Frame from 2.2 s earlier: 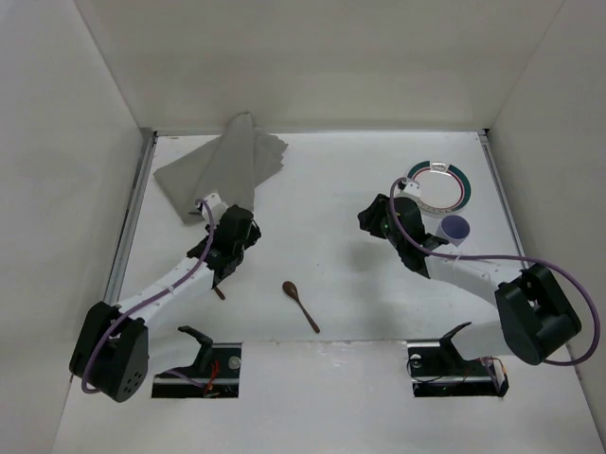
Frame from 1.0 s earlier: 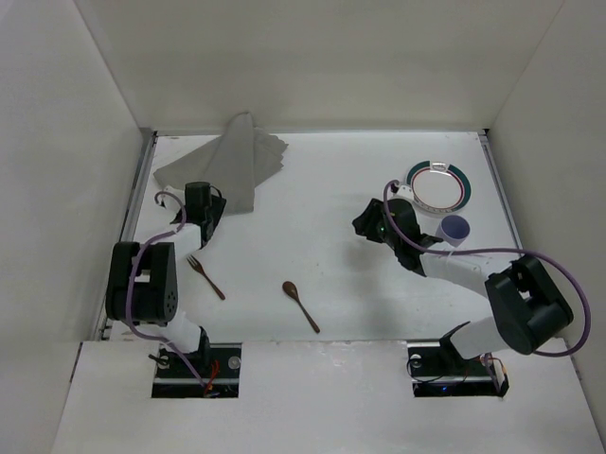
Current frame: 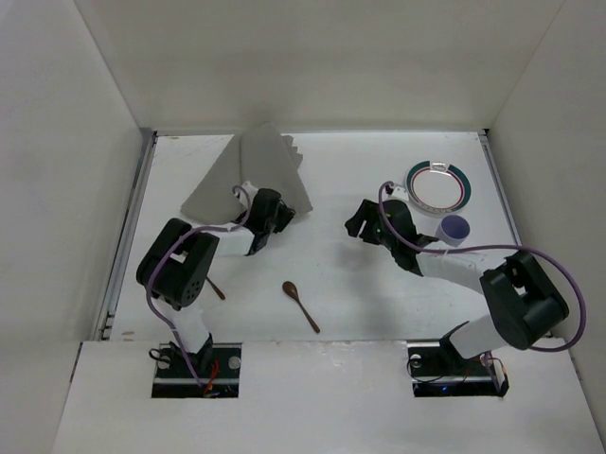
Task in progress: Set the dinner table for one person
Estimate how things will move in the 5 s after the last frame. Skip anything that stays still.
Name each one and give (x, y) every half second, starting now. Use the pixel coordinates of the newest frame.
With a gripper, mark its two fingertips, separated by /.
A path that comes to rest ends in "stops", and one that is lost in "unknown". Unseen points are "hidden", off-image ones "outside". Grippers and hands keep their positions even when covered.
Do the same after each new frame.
grey cloth placemat: (251, 178) (287, 188) (293, 193) (294, 194) (295, 194) (304, 197) (316, 208) (319, 219) (319, 219) (317, 221) (313, 223)
robot's left gripper: (291, 214)/(294, 212) (333, 236)/(342, 231) (259, 225)/(269, 216) (221, 237)/(229, 225) (224, 224)/(227, 219) (224, 221)/(226, 218) (219, 237)/(221, 234) (208, 250)/(214, 243) (241, 208)/(256, 200) (259, 215)/(270, 207) (232, 231)/(243, 220)
robot's right gripper: (347, 223)/(364, 228) (347, 221)/(363, 229) (347, 226)/(356, 233) (349, 227)/(356, 232) (351, 229)/(351, 230) (375, 217)/(375, 217) (385, 260)/(385, 260) (393, 266)/(403, 272) (388, 256)/(389, 256) (370, 262)/(370, 262) (351, 243)/(361, 245)

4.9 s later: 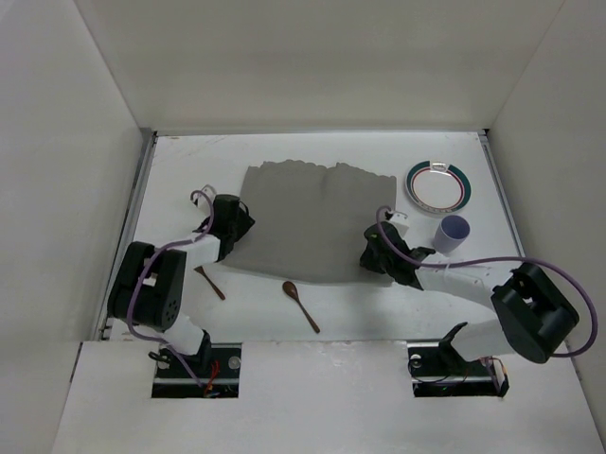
grey cloth placemat: (313, 223) (313, 223) (313, 223) (308, 222) (299, 220) (300, 220) (304, 219) stops
robot's left gripper: (238, 229)/(248, 219) (222, 216)/(239, 203) (236, 209)/(252, 198) (242, 209)/(245, 207) (231, 210)/(234, 207) (232, 210)/(234, 207) (235, 211)/(238, 208) (223, 212)/(233, 201) (272, 235)/(283, 230) (256, 264)/(266, 259) (242, 261)/(253, 255)
robot's right gripper: (362, 258)/(367, 259) (350, 218)/(361, 222) (368, 219)/(382, 226) (381, 219)/(395, 228) (372, 218)/(384, 225) (373, 223)/(376, 225) (379, 220)/(379, 220) (380, 210)/(389, 217) (346, 238)/(346, 238) (342, 261)/(342, 262) (359, 260)/(361, 261)

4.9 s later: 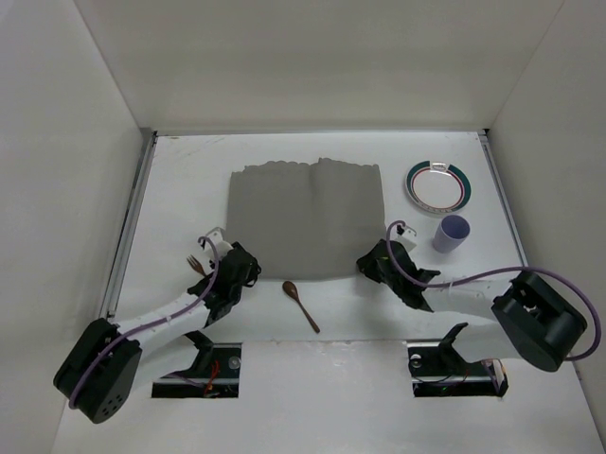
green-rimmed white plate: (438, 186) (438, 186) (438, 186) (438, 186) (437, 185) (431, 176) (431, 148) (312, 192) (301, 209) (303, 221) (303, 223)
robot's left gripper: (244, 264)/(254, 258) (254, 237)/(267, 232) (284, 233)/(297, 231) (287, 233)/(300, 231) (284, 232)/(297, 229) (280, 232)/(293, 229) (276, 231)/(289, 228) (257, 230)/(268, 224) (248, 228)/(259, 221) stops
robot's right gripper: (359, 261)/(361, 262) (369, 229)/(378, 234) (464, 175)/(464, 175) (470, 201)/(475, 209) (460, 199)/(464, 207) (455, 194)/(455, 194) (454, 163)/(454, 163) (339, 194)/(339, 194) (328, 214)/(328, 214) (335, 227)/(336, 228) (350, 227)/(358, 231)

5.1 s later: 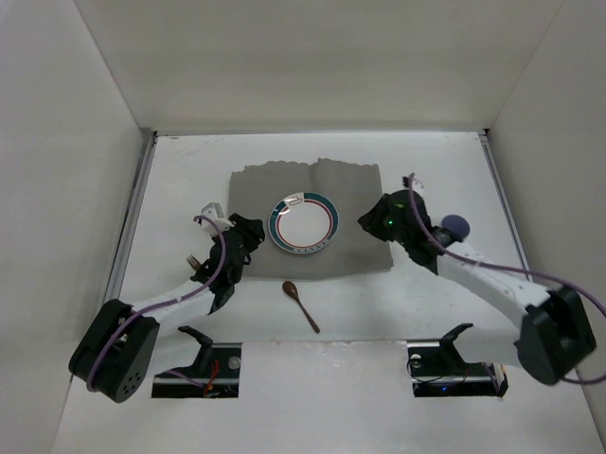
purple cup: (452, 233) (452, 233) (447, 230) (412, 200) (360, 166) (361, 178) stops
robot's right gripper: (361, 219)/(365, 221) (474, 211)/(483, 220) (467, 239)/(471, 242) (430, 201)/(430, 201) (376, 162)/(376, 162) (372, 173)/(376, 174) (371, 164)/(383, 166) (375, 166)/(383, 168) (299, 273)/(307, 268) (294, 299)/(300, 293) (301, 306)/(301, 306)

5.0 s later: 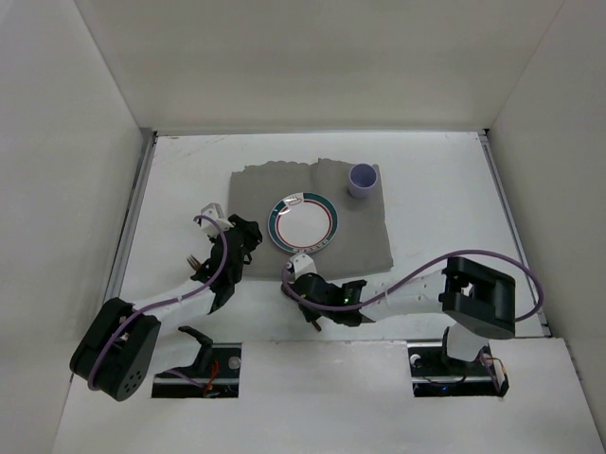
wooden spoon: (300, 305) (335, 254) (353, 230) stops
wooden fork: (206, 277) (206, 277) (206, 277) (206, 277) (206, 277) (206, 277) (205, 276) (206, 263) (250, 228) stops
robot's left gripper: (243, 229)/(255, 222) (244, 229)/(255, 222) (245, 232)/(256, 226) (243, 233)/(255, 227) (210, 251)/(216, 247) (206, 279)/(213, 274) (204, 279)/(209, 276) (200, 261)/(204, 258) (248, 226)/(253, 226) (252, 226)/(256, 226) (249, 231)/(257, 232)
robot's right gripper: (301, 306)/(301, 306) (319, 252)/(319, 252) (358, 228)/(358, 228) (353, 219)/(363, 220) (353, 226)/(354, 226) (346, 230)/(347, 230) (345, 231)/(346, 231) (346, 229)/(348, 229) (348, 226)/(350, 227) (349, 225)/(352, 225) (352, 226)/(357, 226)

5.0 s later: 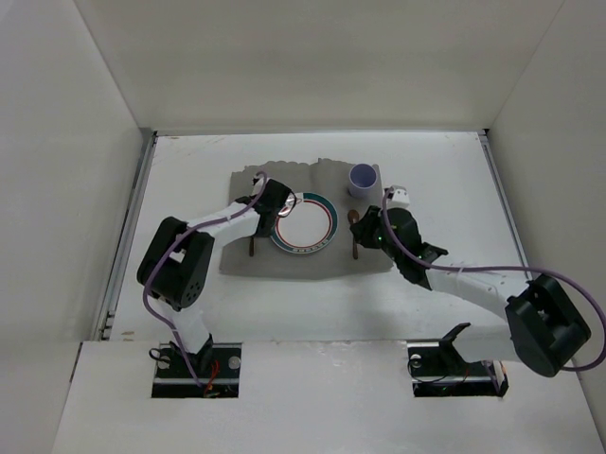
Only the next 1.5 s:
robot's left gripper: (250, 231)/(257, 232) (246, 216)/(261, 216) (208, 237)/(223, 228) (199, 253)/(212, 241)
robot's right gripper: (352, 226)/(356, 226) (367, 218)/(375, 219) (414, 211)/(423, 217) (421, 214)/(431, 222)

